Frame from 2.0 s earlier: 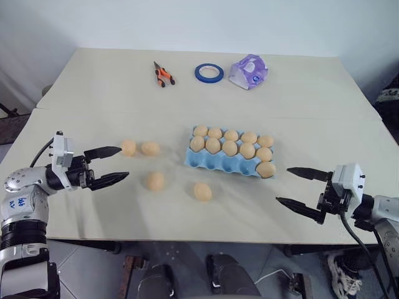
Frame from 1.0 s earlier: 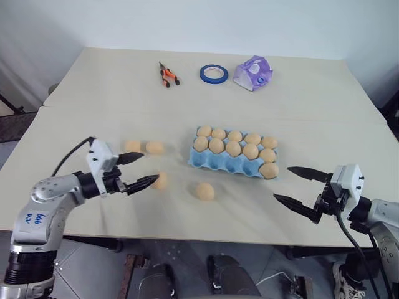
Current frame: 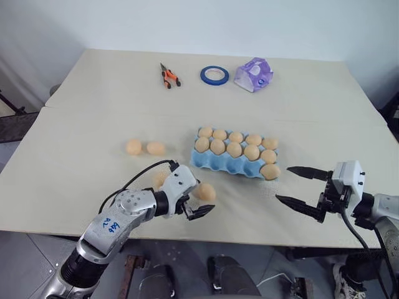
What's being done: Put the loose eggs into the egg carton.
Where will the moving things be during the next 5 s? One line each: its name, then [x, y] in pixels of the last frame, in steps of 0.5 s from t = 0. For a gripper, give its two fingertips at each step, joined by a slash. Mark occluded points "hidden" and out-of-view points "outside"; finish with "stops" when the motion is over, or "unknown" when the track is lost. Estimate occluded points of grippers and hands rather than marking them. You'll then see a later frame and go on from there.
brown egg: [206, 192] [207, 193] [223, 179] [243, 161] [260, 156] [258, 167] [257, 170] [258, 170] stops
brown egg: [161, 181] [161, 181] hidden hidden [165, 181] [164, 182] [164, 181] [165, 181] [167, 182] [178, 177] [194, 171]
brown egg: [156, 148] [156, 148] [158, 148] [160, 148] [161, 148] [160, 148] [161, 148] stops
left gripper: [200, 182]/[216, 206] [206, 182]/[221, 203] [223, 168]/[238, 188] [244, 150]/[257, 170] [261, 145]/[275, 165] [258, 145]/[272, 168] [200, 160]/[212, 187] [162, 165]/[174, 190] [153, 158]/[168, 180] [175, 157]/[190, 175] [193, 158]/[208, 173]
right gripper: [286, 168]/[275, 196] [291, 173]/[277, 199] [295, 173]/[280, 199] [302, 174]/[283, 199] [306, 177]/[286, 201] [306, 173]/[286, 197] [299, 170]/[281, 196] [295, 168]/[279, 194] [293, 165]/[278, 191] [295, 167]/[279, 193] [297, 168]/[281, 194]

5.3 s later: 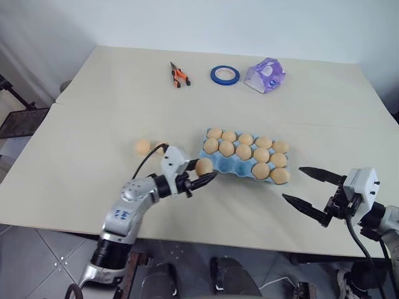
brown egg: [261, 171] [261, 170] [262, 170] [262, 170] [262, 169] [264, 170] [266, 171] stops
brown egg: [204, 167] [240, 152] [244, 161] [243, 167] [244, 166] [246, 167] [247, 168] stops
brown egg: [164, 148] [165, 148] [165, 148] [166, 147] [167, 147] [168, 147] [170, 146] [173, 147] [176, 146] [214, 145] [236, 151]
brown egg: [143, 147] [144, 146] [144, 146] [144, 146] [146, 145] hidden hidden [140, 133] [145, 126] [157, 123] [167, 121]
left gripper: [203, 159]/[218, 173] [238, 144]/[253, 158] [247, 140]/[261, 161] [212, 151]/[227, 174] [150, 171]/[165, 192] [151, 151]/[171, 165] [157, 131]/[183, 138] [163, 139]/[185, 145] [168, 141]/[187, 146] [211, 138]/[226, 149] [232, 144]/[248, 158]
right gripper: [298, 168]/[282, 194] [302, 175]/[284, 200] [304, 176]/[283, 200] [301, 172]/[282, 197] [295, 168]/[279, 194] [295, 167]/[280, 193] [294, 169]/[279, 195] [296, 169]/[281, 195] [297, 170]/[282, 196] [299, 169]/[282, 194] [300, 174]/[283, 199]

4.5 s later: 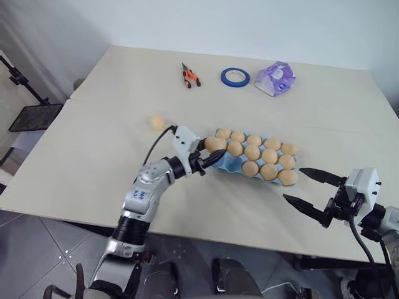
brown egg: [214, 145] [236, 151] [234, 156] [233, 160] [233, 164] [232, 164] [232, 163] stops
brown egg: [157, 123] [167, 121] [168, 121] [169, 121] [168, 121] [168, 120] [171, 119] [172, 118] [172, 117] [173, 117] [179, 119]
left gripper: [211, 138]/[226, 149] [232, 144]/[248, 158] [195, 152]/[210, 168] [157, 159]/[173, 177] [124, 154]/[143, 169] [131, 121]/[152, 132] [151, 105]/[173, 113] [160, 107]/[182, 113] [162, 111]/[185, 116] [164, 114]/[182, 119] [170, 116]/[180, 121]

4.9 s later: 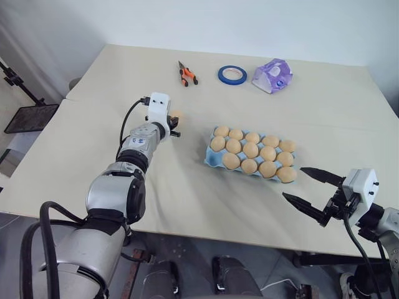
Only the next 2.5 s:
brown egg: [176, 117] [189, 129] [201, 140] [212, 151] [214, 156] [215, 158]
left gripper: [167, 114]/[178, 118] [181, 125]/[189, 130] [194, 135]/[200, 142] [206, 145]/[210, 152] [209, 139]/[213, 156] [188, 141]/[190, 163]

